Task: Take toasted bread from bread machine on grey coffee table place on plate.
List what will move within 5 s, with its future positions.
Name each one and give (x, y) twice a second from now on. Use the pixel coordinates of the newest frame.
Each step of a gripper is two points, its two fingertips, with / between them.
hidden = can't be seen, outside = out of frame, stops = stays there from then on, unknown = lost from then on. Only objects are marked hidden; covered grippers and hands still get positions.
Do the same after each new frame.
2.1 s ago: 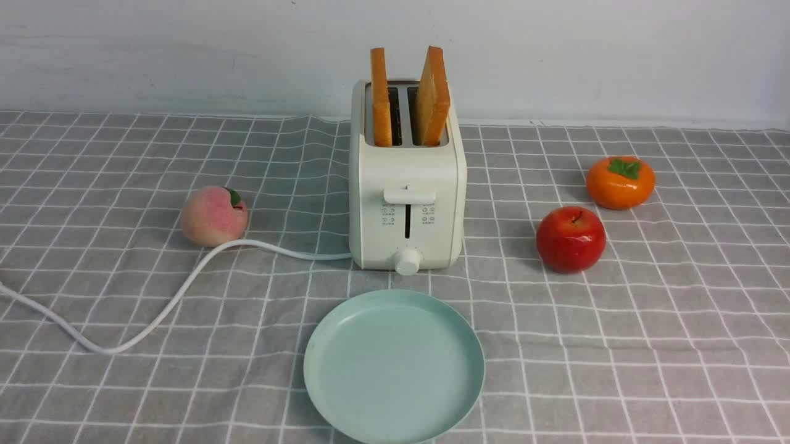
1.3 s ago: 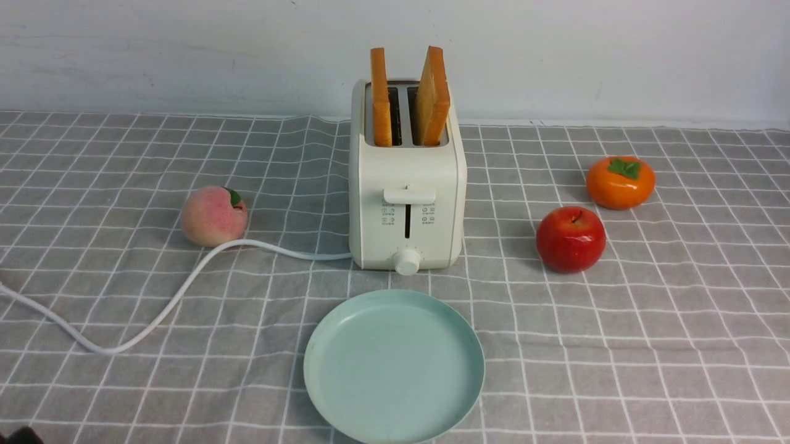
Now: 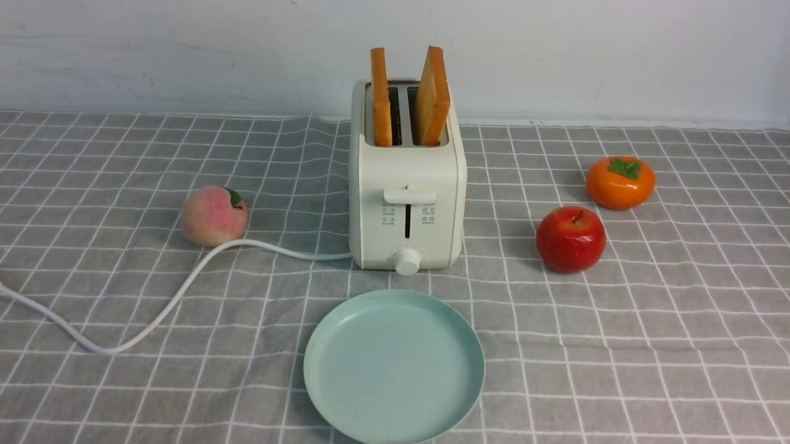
toasted bread slice: (381, 104) (381, 104) (381, 104) (381, 104) (377, 103) (357, 34) (392, 214) (408, 341) (394, 363) stops
robot's left gripper: outside (77, 318)/(77, 318) (300, 173)/(300, 173) (352, 61)/(383, 56) (358, 109)/(394, 106) outside (357, 284)/(366, 283) (382, 330)/(390, 328) (326, 332)/(364, 331) (221, 266)/(221, 266) (99, 294)/(99, 294)
robot's right gripper: outside outside outside outside outside outside outside outside outside (699, 142)/(710, 146) (469, 66)/(490, 72)

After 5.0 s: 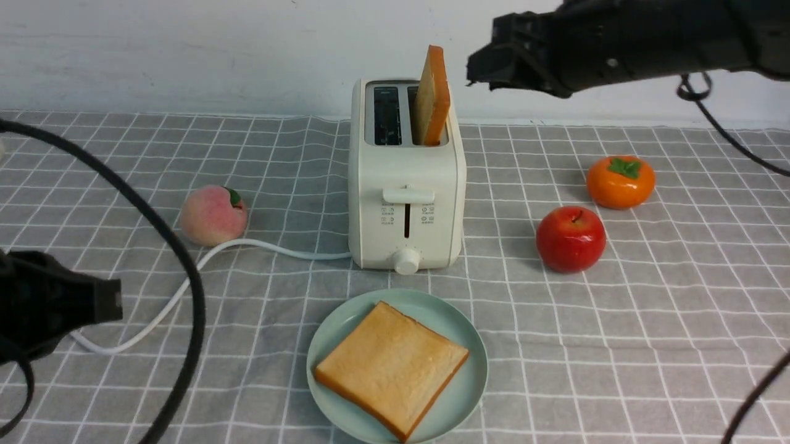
toasted bread slice: (391, 368) (391, 368) (391, 368) (391, 368) (391, 368) (383, 367) (373, 366) stops
toasted bread slice: (432, 102) (430, 71) (468, 93) (568, 195) (440, 307) (405, 337) (408, 347) stops
pale green plate: (397, 366) (397, 366) (397, 366) (397, 366) (397, 366) (390, 365) (380, 362) stops
robot's left gripper: (99, 294)/(99, 294) (43, 347)/(43, 347) (46, 331)/(46, 331) (57, 305)/(57, 305) (61, 303)/(61, 303) (56, 332)/(56, 332) (53, 331)/(53, 331) (68, 265)/(68, 265) (116, 244)/(116, 244) (118, 224)/(118, 224) (102, 249)/(102, 249)
robot's right gripper: (469, 66)/(490, 72) (421, 100)/(447, 106) outside (691, 67)/(700, 66) (454, 293)/(460, 294) (425, 327)/(444, 332) (579, 194)/(610, 194) outside outside outside outside

